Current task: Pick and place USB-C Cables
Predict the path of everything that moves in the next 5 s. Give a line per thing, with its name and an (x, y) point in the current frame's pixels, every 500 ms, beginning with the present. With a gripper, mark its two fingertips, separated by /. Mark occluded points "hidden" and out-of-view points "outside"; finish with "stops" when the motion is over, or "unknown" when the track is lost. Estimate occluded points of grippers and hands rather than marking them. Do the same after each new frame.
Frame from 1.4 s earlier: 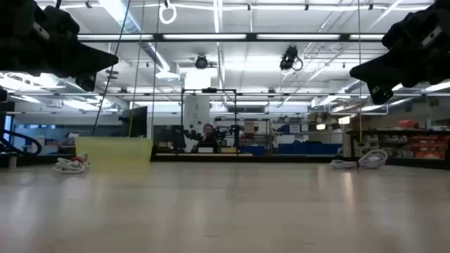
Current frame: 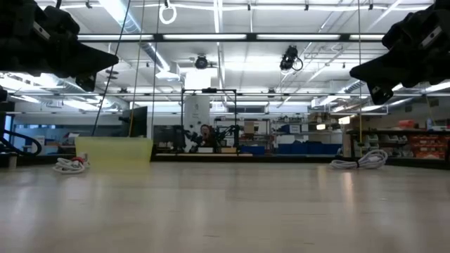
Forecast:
robot's left gripper: (117, 60)/(116, 60) (117, 59)/(116, 59) (116, 59)/(115, 59) (116, 32)/(115, 31) (116, 60)/(119, 56) (83, 108)/(71, 108) (94, 124)/(68, 129) (90, 144)/(61, 148) (83, 155)/(54, 158) (82, 167)/(53, 170) (82, 169)/(70, 172)
robot's right gripper: (351, 72)/(350, 74) (350, 33)/(348, 35) (357, 5)/(355, 8) (346, 23)/(345, 25) (340, 57)/(340, 58) (339, 56)/(340, 59) (339, 56)/(340, 60) (339, 56)/(340, 60) (339, 51)/(341, 54) (342, 40)/(343, 44) (342, 40)/(343, 43)

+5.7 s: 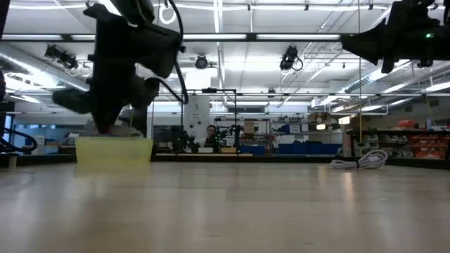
white cable with red tie: (110, 129) (112, 98) (114, 104) (117, 119) (113, 140) (110, 152) (108, 155) (107, 159) (105, 160) (112, 159) (161, 142)
translucent yellow bin: (114, 150) (114, 150) (114, 150) (114, 150) (112, 150) (110, 150) (109, 150) (108, 150) (106, 150) (117, 149) (164, 130)
robot's left gripper: (107, 130)/(105, 132) (111, 97)/(110, 98) (106, 105)/(106, 107) (111, 119)/(110, 121) (107, 137)/(107, 138) (100, 142)/(98, 147) (121, 125)/(119, 129) (111, 135)/(109, 137) (110, 148)/(109, 148) (126, 149)/(125, 149) (190, 111)/(190, 111)
robot's right gripper: (342, 41)/(343, 45) (338, 54)/(338, 59) (339, 52)/(338, 57) (339, 52)/(338, 57) (339, 54)/(338, 59) (339, 54)/(338, 58) (338, 55)/(338, 59) (338, 58)/(338, 62) (338, 57)/(338, 62) (339, 51)/(339, 56) (340, 42)/(340, 47)

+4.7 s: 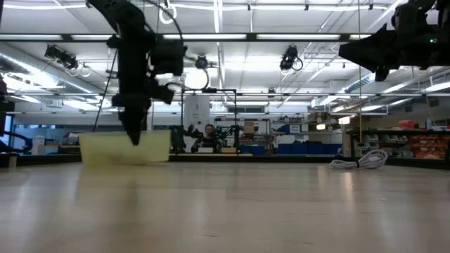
white cable with red tie: (117, 159) (190, 131) (208, 139) (222, 148) (221, 163) (225, 165) stops
translucent yellow bin: (124, 148) (190, 118) (207, 126) (220, 135) (222, 147) (227, 149) stops
robot's left gripper: (139, 144)/(139, 144) (201, 109)/(201, 109) (254, 116)/(254, 116) (237, 127)/(237, 127) (240, 141)/(240, 141) (246, 140)/(246, 140) (247, 124)/(248, 123) (243, 19)/(244, 17) outside (188, 2)/outside (155, 11)/(150, 7)
robot's right gripper: (339, 48)/(339, 53) (342, 36)/(341, 40) (343, 30)/(343, 35) (343, 32)/(343, 37) (343, 30)/(343, 35) (343, 30)/(343, 35) (342, 33)/(342, 37) (345, 24)/(344, 29) (329, 36)/(328, 40) (328, 93)/(326, 92) (348, 127)/(345, 126)

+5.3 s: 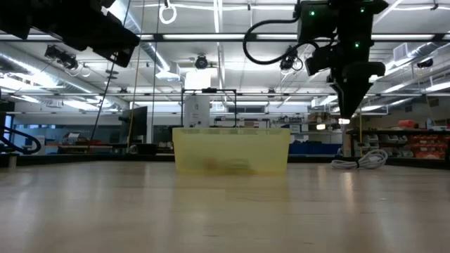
white cable with black tie: (359, 160) (359, 160) (359, 160) (359, 160) (359, 160) (342, 152) (300, 131) (257, 110) (237, 120) (232, 151) (232, 160)
robot's left gripper: (138, 41)/(133, 37) (135, 27)/(130, 23) (127, 22)/(121, 18) (132, 26)/(127, 21) (132, 26)/(127, 22) (133, 26)/(128, 22) (133, 26)/(128, 22) (135, 27)/(130, 23) (134, 28)/(129, 24) (133, 34)/(128, 30) (132, 35)/(128, 31)
robot's right gripper: (347, 119)/(345, 118) (346, 119)/(343, 118) (357, 138)/(351, 136) (362, 145)/(352, 141) (367, 167)/(359, 162) (366, 166)/(364, 165) (329, 123)/(328, 123) (254, 84)/(254, 84) (232, 121)/(232, 121) (231, 129)/(231, 129) (277, 115)/(275, 115)

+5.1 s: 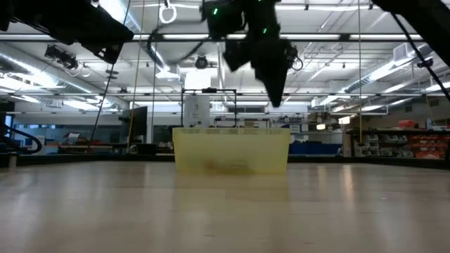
coiled black cable: hidden hidden hidden hidden hidden hidden (447, 153) (416, 141) (308, 75) (244, 97) (231, 130)
robot's left gripper: (132, 36)/(127, 32) (137, 51)/(133, 47) (141, 45)/(136, 41) (144, 42)/(140, 38) (146, 36)/(142, 32) (137, 23)/(132, 18) (138, 18)/(133, 14) (138, 18)/(133, 13) (139, 14)/(134, 9) (130, 22)/(124, 18) (126, 19)/(120, 15)
robot's right gripper: (278, 105)/(277, 106) (316, 69)/(317, 72) (406, 95)/(406, 96) outside outside outside outside (439, 157)/(437, 156) (296, 67)/(295, 68) (245, 107)/(243, 106) (240, 134)/(238, 133)

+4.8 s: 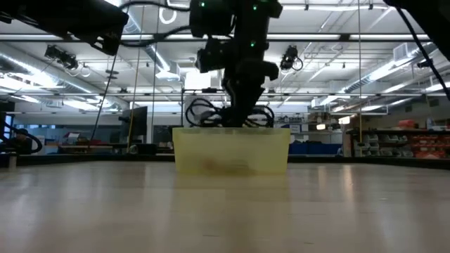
coiled black cable: (230, 118) (233, 148) stops
robot's left gripper: (126, 19)/(120, 15) (126, 22)/(119, 17) (116, 52)/(110, 49) (34, 48)/(20, 39) outside outside outside outside outside outside outside
robot's right gripper: (238, 127)/(237, 126) (234, 133)/(230, 131) (255, 100)/(252, 99) (296, 62)/(291, 65) (338, 91)/(330, 92) (334, 91)/(326, 95) (341, 75)/(330, 85) (338, 73)/(328, 84) (338, 73)/(327, 83) stops

